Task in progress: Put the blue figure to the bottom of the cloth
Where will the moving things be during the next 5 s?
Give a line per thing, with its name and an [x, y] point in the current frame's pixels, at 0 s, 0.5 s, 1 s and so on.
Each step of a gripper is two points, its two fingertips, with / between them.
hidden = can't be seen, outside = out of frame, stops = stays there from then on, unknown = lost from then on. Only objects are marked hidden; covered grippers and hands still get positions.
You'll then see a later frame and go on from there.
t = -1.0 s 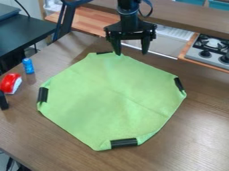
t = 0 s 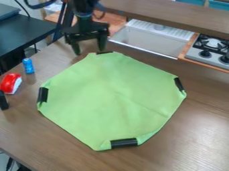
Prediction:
small blue can: [28, 66] [28, 66] [28, 66] [28, 66] [28, 66] [28, 66] [28, 66] [32, 67] [52, 57] [75, 77] [98, 98]
black robot gripper: [78, 55]/[102, 51] [48, 53]/[72, 47] [26, 51]/[50, 45] [22, 59]/[44, 51] [16, 58]/[38, 53] [18, 63]/[38, 58] [18, 66]/[36, 63] [24, 67]/[37, 65] [45, 56]/[57, 54] [67, 76]/[81, 75] [90, 96]/[105, 96]

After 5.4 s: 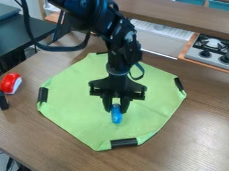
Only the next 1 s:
small blue can: [116, 114] [115, 117] [115, 119]
black robot gripper: [108, 112]/[123, 113] [99, 113]/[123, 115] [94, 114]/[123, 116]

